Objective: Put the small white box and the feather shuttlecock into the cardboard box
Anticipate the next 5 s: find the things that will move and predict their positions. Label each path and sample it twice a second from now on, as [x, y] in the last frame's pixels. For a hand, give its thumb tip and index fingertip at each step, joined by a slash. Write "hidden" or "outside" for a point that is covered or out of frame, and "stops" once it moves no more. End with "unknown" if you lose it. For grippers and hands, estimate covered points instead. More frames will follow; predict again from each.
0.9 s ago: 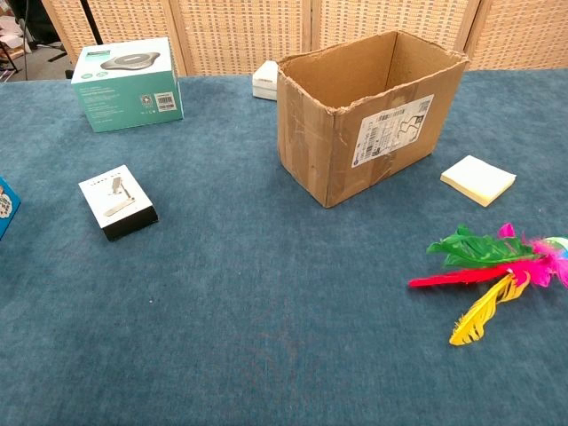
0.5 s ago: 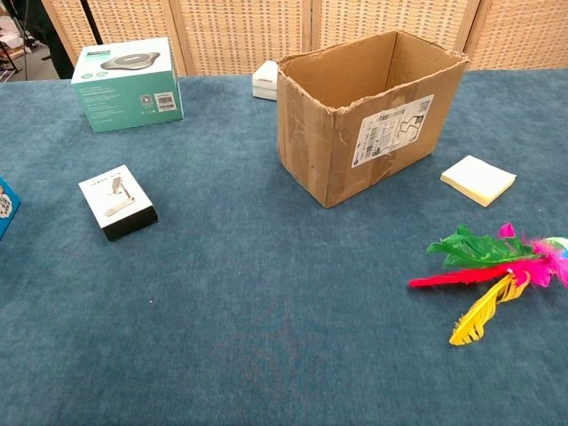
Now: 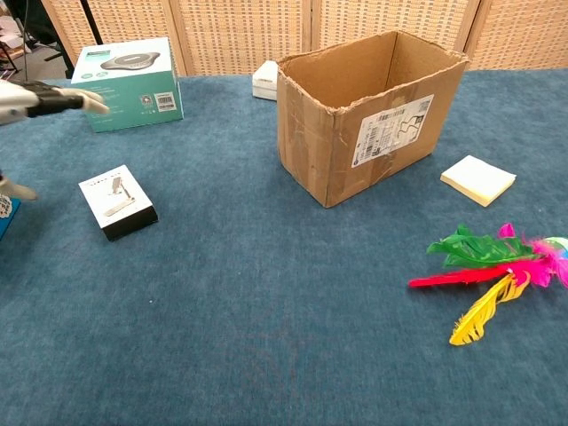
small white box with black sides: [118, 202] [118, 202] [121, 160] [201, 53] [315, 38] [374, 78] hidden hidden hidden hidden hidden
left robot hand: [35, 196]/[107, 111] [77, 223]/[153, 157] [95, 188]/[162, 140] [173, 76]/[230, 33] [280, 59]/[341, 20] [323, 54]/[385, 5] [312, 20]/[368, 0] outside outside outside outside
right robot hand: outside outside outside outside outside outside outside outside [566, 187]/[539, 132] [566, 232]/[507, 189] [566, 265]/[504, 237]

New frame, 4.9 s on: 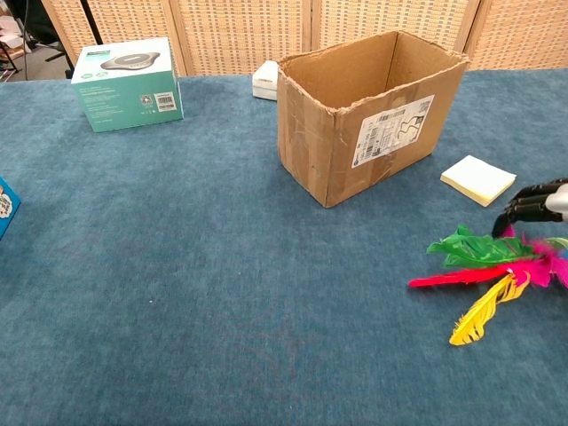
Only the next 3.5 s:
colorful feather shuttlecock: [502, 270] [529, 235] [548, 96] [446, 50] [364, 19] [362, 39] hidden hidden
right robot hand: [566, 264]/[494, 237] [566, 268]/[541, 236] [557, 148]/[566, 108] [467, 84]/[464, 51] [396, 36]/[381, 9] [409, 50]/[369, 23] [445, 40]/[362, 0] [512, 4]/[453, 0]

